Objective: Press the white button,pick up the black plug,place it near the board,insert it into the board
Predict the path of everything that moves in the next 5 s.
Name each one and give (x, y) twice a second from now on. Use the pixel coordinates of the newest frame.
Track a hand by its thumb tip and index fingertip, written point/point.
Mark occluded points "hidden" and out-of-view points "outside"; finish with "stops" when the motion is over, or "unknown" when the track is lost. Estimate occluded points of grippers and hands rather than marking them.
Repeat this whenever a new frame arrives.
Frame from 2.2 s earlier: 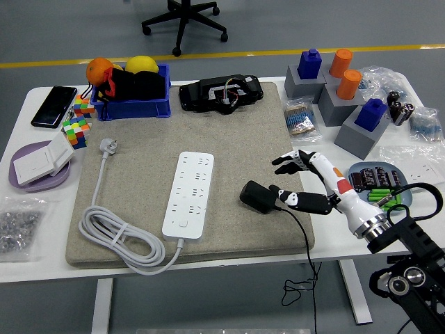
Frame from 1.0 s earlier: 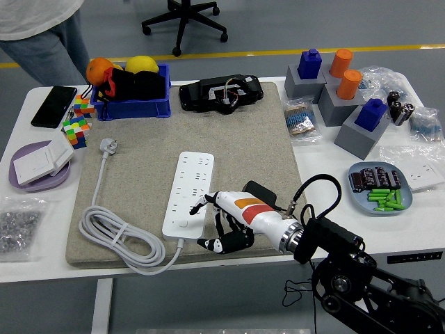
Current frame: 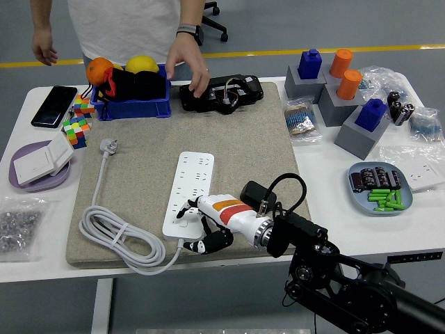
robot hand: (184, 245)/(177, 217) (188, 250)/(181, 222) (186, 247)/(179, 218) (188, 216)/(183, 185) (214, 187)/(214, 157) (242, 193)/(247, 161) (252, 205)/(258, 173) (254, 210)/(260, 181) (253, 208)/(257, 180) (253, 208)/(257, 181) (250, 205)/(253, 177)
human hand on the left: (56, 58)/(55, 63) (93, 49)/(92, 54) (96, 50)/(96, 55) (100, 50)/(99, 55) (96, 48)/(95, 53) (89, 47)/(89, 51) (88, 47)/(89, 50) (89, 48)/(90, 51) stops
human hand on the right: (169, 77)/(191, 90) (178, 140)/(214, 153) (178, 154)/(216, 167) stops

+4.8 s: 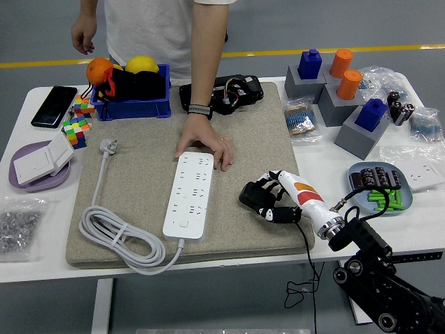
black plug adapter: (257, 198) (246, 187) (214, 195) (195, 200) (196, 207) (199, 203) (203, 203) (203, 203) (200, 205) stops
robot hand: (253, 208)/(257, 180) (246, 200)/(247, 172) (214, 206)/(212, 175) (195, 212)/(191, 180) (197, 217)/(191, 186) (199, 213)/(194, 181) (203, 213)/(197, 181) (203, 213)/(196, 181) (199, 216)/(192, 183) stops
human hand on the left: (91, 49)/(92, 52) (91, 49)/(92, 52) (92, 49)/(93, 53) (93, 50)/(94, 54) (93, 50)/(94, 54) (92, 50)/(93, 54) (93, 51)/(93, 54) (91, 51)/(91, 55) (77, 62)/(74, 67) (59, 83)/(50, 89) (61, 80)/(50, 87)
human hand on the right: (177, 156)/(216, 168) (176, 156)/(216, 168) (176, 157)/(216, 167) (176, 157)/(216, 167) (176, 157)/(216, 168) (176, 157)/(216, 167) (176, 157)/(216, 167) (176, 157)/(215, 167) (174, 161)/(215, 167) (174, 165)/(215, 168) (173, 166)/(214, 169)

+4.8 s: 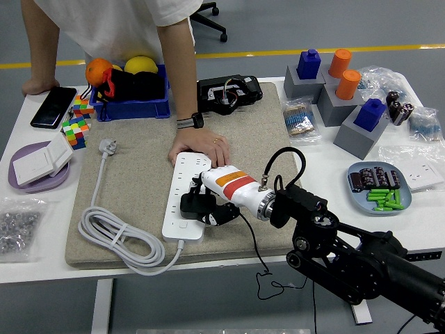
robot hand: (197, 217)/(191, 184) (197, 219)/(191, 186) (191, 217)/(184, 172) (198, 208)/(194, 152) (256, 174)/(265, 118) (312, 153)/(331, 101) (348, 137)/(370, 96) (370, 129)/(385, 96) (380, 129)/(394, 100) (384, 136)/(401, 111) (382, 144)/(397, 121)
human hand on the left: (58, 84)/(45, 92) (64, 74)/(58, 81) outside outside outside outside outside outside outside outside outside
human hand on the right: (173, 166)/(214, 168) (173, 166)/(214, 169) (155, 132)/(192, 131) (141, 104)/(174, 101) outside outside outside outside outside outside outside

